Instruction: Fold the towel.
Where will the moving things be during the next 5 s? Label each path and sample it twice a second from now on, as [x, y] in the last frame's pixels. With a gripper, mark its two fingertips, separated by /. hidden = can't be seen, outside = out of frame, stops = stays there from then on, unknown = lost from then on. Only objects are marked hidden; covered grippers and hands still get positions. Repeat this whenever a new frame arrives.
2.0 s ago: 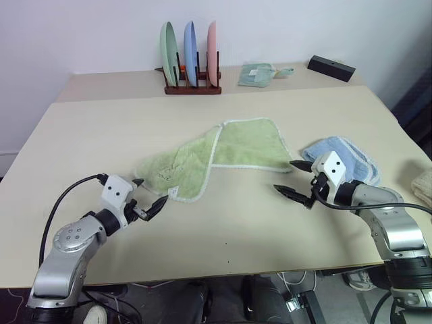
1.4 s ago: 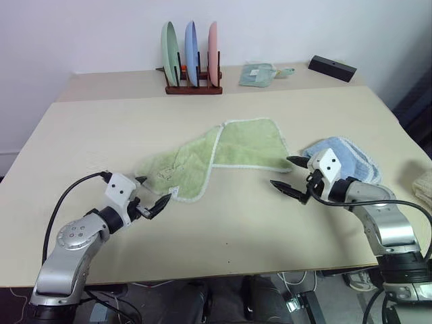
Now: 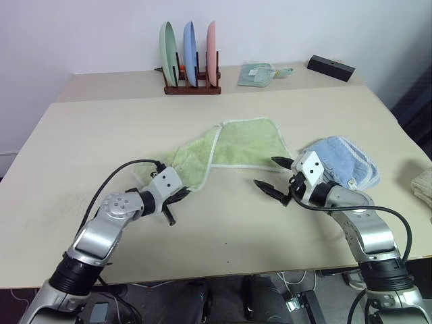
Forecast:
green towel: [215, 155] [204, 164] [192, 173] [191, 173] [191, 173] [199, 135] [199, 100] [194, 180] [188, 173] [186, 173] [182, 171]
left gripper: [188, 187]/[191, 191] [151, 195]/[154, 199] [113, 204]/[117, 207] [125, 203]/[128, 207] [127, 203]/[131, 206] [109, 119]/[113, 122] [99, 124]/[102, 127] [101, 213]/[106, 217] [102, 172]/[107, 174] [105, 170]/[109, 173] [92, 167]/[107, 169]
right gripper: [271, 158]/[253, 180] [271, 145]/[258, 170] [271, 133]/[263, 161] [260, 131]/[256, 159] [257, 134]/[258, 137] [282, 89]/[283, 92] [294, 88]/[295, 90] [293, 185]/[293, 192] [278, 152]/[278, 158] [269, 145]/[270, 150] [275, 126]/[269, 148]

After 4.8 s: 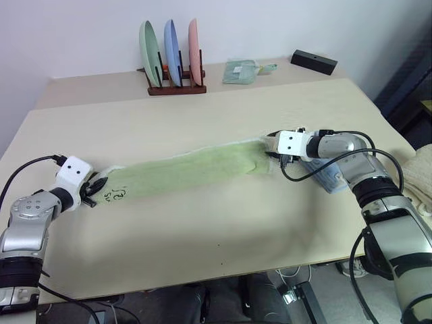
green towel: [182, 171] [181, 171] [184, 170] [186, 169] [186, 169] [186, 169] [184, 169] [189, 168] [201, 165] [196, 168] [197, 169]
left gripper: [98, 171]/[108, 177] [82, 161]/[105, 158] [145, 164]/[162, 176] [195, 167]/[210, 192] [194, 171]/[210, 195] [194, 170]/[210, 193] [191, 172]/[207, 194] [184, 171]/[201, 192] [174, 167]/[192, 187] [171, 170]/[190, 188] [159, 176]/[181, 190]
right gripper: [267, 136]/[265, 153] [288, 111]/[277, 141] [268, 143]/[265, 159] [255, 162]/[263, 172] [267, 165]/[270, 171] [265, 161]/[276, 175] [265, 158]/[271, 167] [256, 155]/[257, 160] [240, 151]/[240, 155] [221, 167]/[210, 181] [231, 144]/[226, 151]

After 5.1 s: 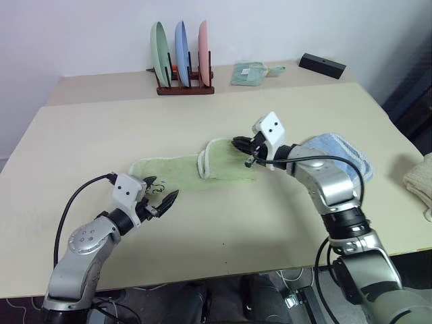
green towel: [197, 169] [197, 169] [197, 169] [194, 168] [190, 166] [185, 164] [186, 167] [185, 168] [182, 169] stops
left gripper: [157, 177]/[179, 190] [145, 189]/[168, 191] [133, 200]/[157, 193] [143, 187]/[159, 176] [163, 169]/[172, 164] [182, 151]/[186, 151] [182, 151]/[192, 157] [155, 146]/[165, 152] [166, 159]/[169, 161] [167, 163]/[169, 164] [136, 176]/[153, 171]
right gripper: [233, 138]/[231, 142] [223, 140]/[219, 157] [214, 143]/[206, 172] [213, 148]/[207, 180] [219, 153]/[213, 185] [225, 159]/[220, 191] [230, 156]/[224, 180] [227, 153]/[225, 160] [197, 163]/[195, 167] [193, 166]/[191, 171] [207, 154]/[199, 180]

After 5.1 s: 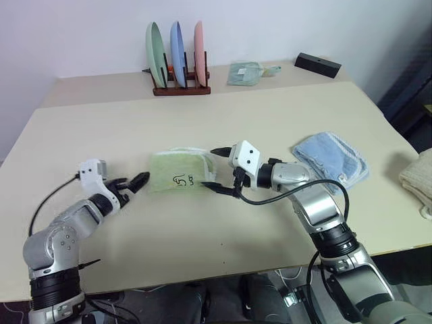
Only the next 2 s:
green towel: [182, 169] [184, 167] [170, 163] [122, 172] [73, 182]
left gripper: [128, 179]/[149, 173] [156, 174]/[170, 168] [155, 169]/[160, 169] [118, 194]/[132, 186] [82, 218]/[105, 203]
right gripper: [210, 151]/[200, 182] [209, 154]/[200, 187] [211, 164]/[204, 199] [213, 164]/[207, 199] [214, 165]/[209, 200]

